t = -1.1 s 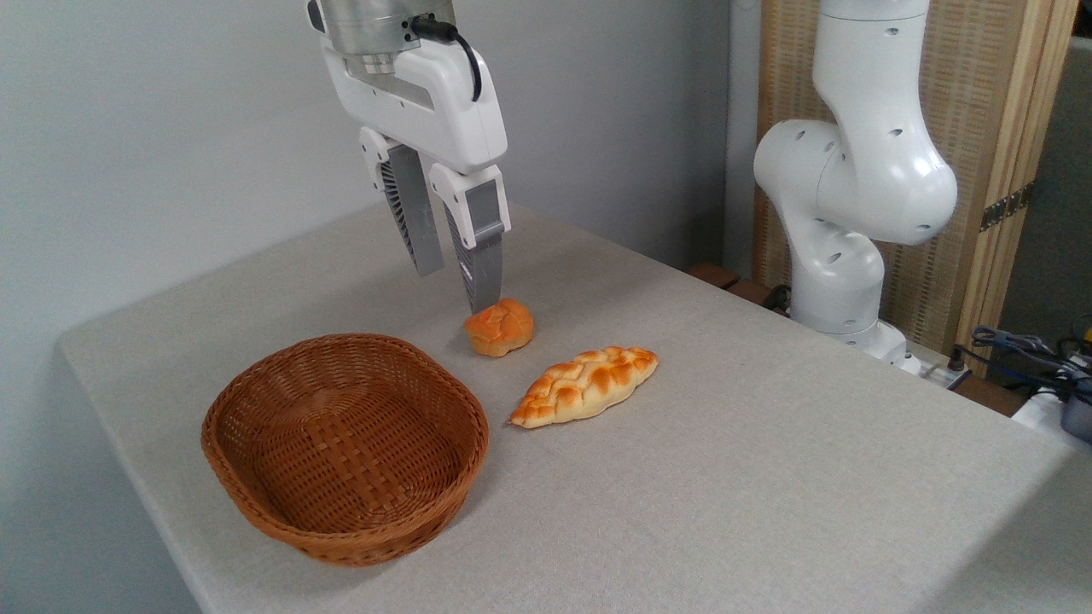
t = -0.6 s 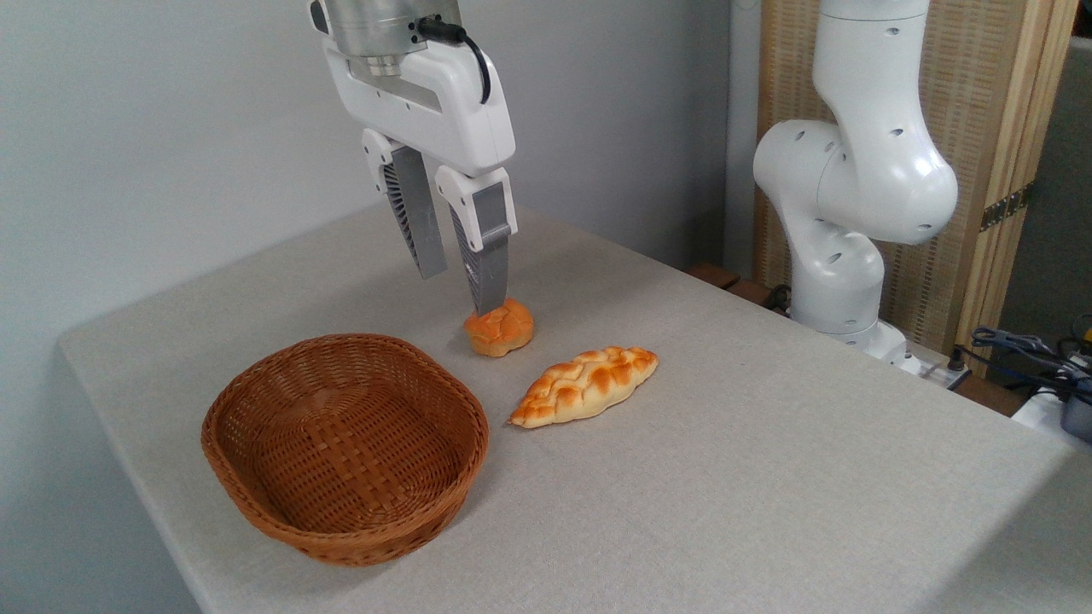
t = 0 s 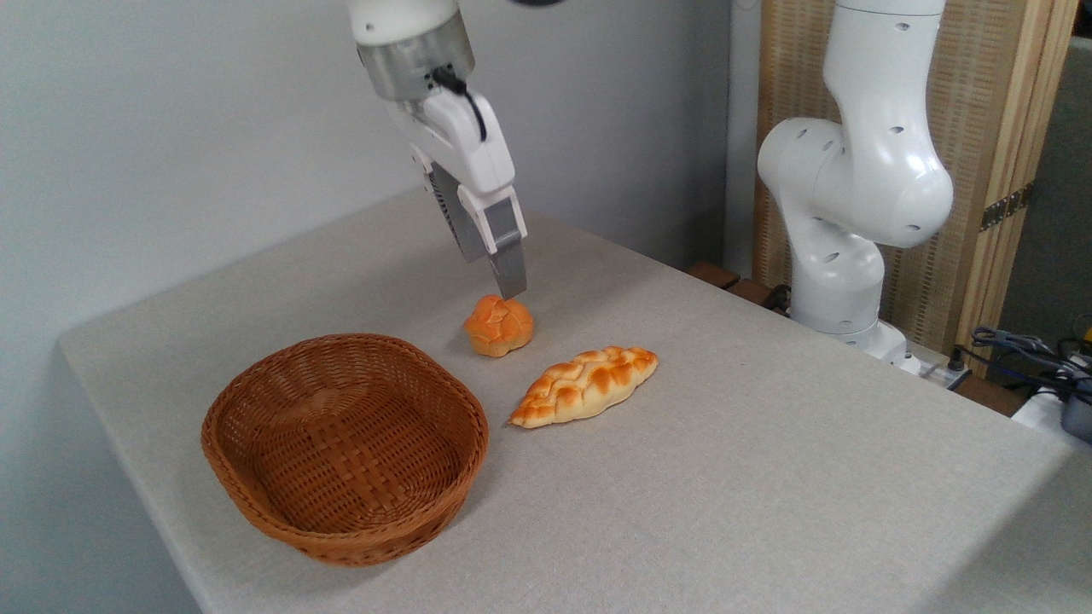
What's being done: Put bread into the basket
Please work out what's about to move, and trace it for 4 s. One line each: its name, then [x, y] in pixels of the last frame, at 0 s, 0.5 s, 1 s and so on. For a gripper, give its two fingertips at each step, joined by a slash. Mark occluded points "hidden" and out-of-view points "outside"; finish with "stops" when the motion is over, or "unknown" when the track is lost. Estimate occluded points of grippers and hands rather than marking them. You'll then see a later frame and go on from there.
small round bread roll: [498, 327] [498, 324] [498, 321] [493, 320] [476, 323] [417, 345] [358, 367] [324, 390] [326, 414]
robot gripper: [474, 258]/[514, 295] [483, 285]/[513, 316] [491, 312]/[512, 337] [488, 310]/[505, 333] [471, 308]/[486, 329] [414, 330]/[427, 353] [357, 352]/[367, 376] [322, 355]/[333, 386] [321, 330]/[336, 376]

